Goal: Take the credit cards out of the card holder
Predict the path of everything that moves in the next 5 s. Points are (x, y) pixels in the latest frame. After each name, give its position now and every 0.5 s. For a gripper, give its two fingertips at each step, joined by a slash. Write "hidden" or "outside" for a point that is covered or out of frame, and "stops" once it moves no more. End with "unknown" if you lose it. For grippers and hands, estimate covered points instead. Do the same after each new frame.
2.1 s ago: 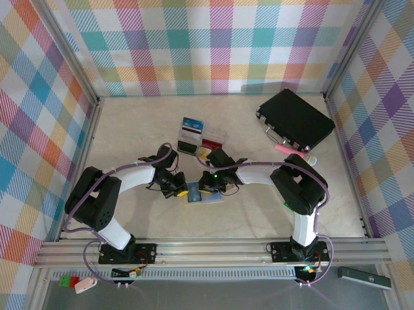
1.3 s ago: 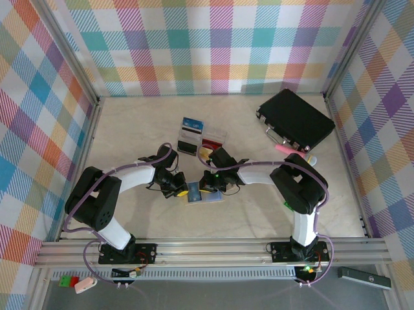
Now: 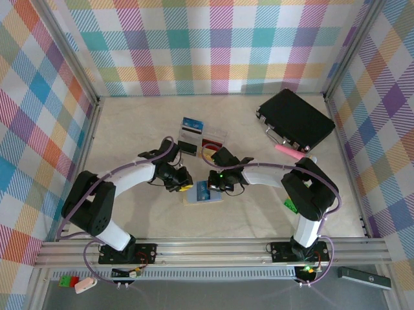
blue credit card: (203, 191) (202, 190) (200, 190) (200, 182) (200, 170) (200, 157) (200, 148) (199, 143) (199, 140) (206, 141) (208, 134)
robot's left gripper: (190, 187)/(192, 187) (193, 192)/(194, 192) (193, 192)/(194, 192) (190, 192)/(192, 191) (182, 176)/(190, 176) (191, 156)/(200, 155) (197, 147)/(200, 147) (196, 140)/(196, 140) (195, 138)/(195, 138) (168, 156)/(181, 152) (148, 169)/(169, 165)
robot's right gripper: (211, 182)/(211, 182) (205, 181)/(207, 181) (204, 181)/(205, 181) (209, 176)/(209, 176) (218, 160)/(218, 160) (210, 146)/(210, 146) (208, 140)/(208, 140) (206, 139)/(207, 141) (207, 139)/(207, 139) (213, 143)/(213, 143) (219, 134)/(219, 134)

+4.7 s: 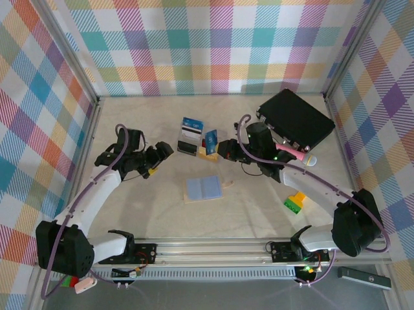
blue credit card: (211, 142) (206, 129) (197, 124) (191, 119) (192, 121) (192, 124) stops
robot's left gripper: (156, 163)/(173, 158) (148, 171)/(169, 168) (148, 169)/(169, 167) (150, 170)/(170, 167) (150, 170)/(171, 168) (150, 171)/(171, 168) (154, 171)/(173, 169) (172, 179)/(184, 179) (185, 188)/(191, 188) (195, 188)/(195, 188) (187, 179)/(194, 178)
robot's right gripper: (218, 142)/(219, 142) (214, 128)/(214, 128) (204, 118)/(204, 118) (201, 115)/(201, 115) (202, 117)/(202, 117) (202, 115)/(203, 113) (205, 129)/(211, 124) (209, 169)/(218, 168) (212, 176)/(221, 176) (214, 182)/(221, 183) (218, 170)/(228, 172)

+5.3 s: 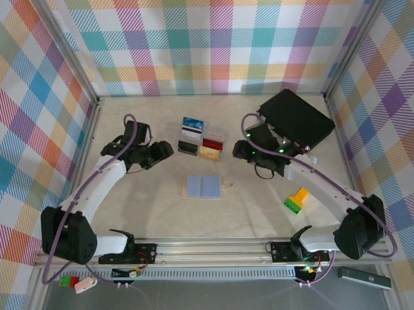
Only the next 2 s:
robot's left gripper: (159, 157)/(172, 156) (115, 147)/(142, 146) (109, 158)/(133, 159) (130, 152)/(152, 159) (134, 150)/(155, 157)
robot's right gripper: (241, 145)/(257, 149) (277, 136)/(303, 141) (289, 156)/(313, 160) (283, 147)/(306, 149) (278, 144)/(300, 145)

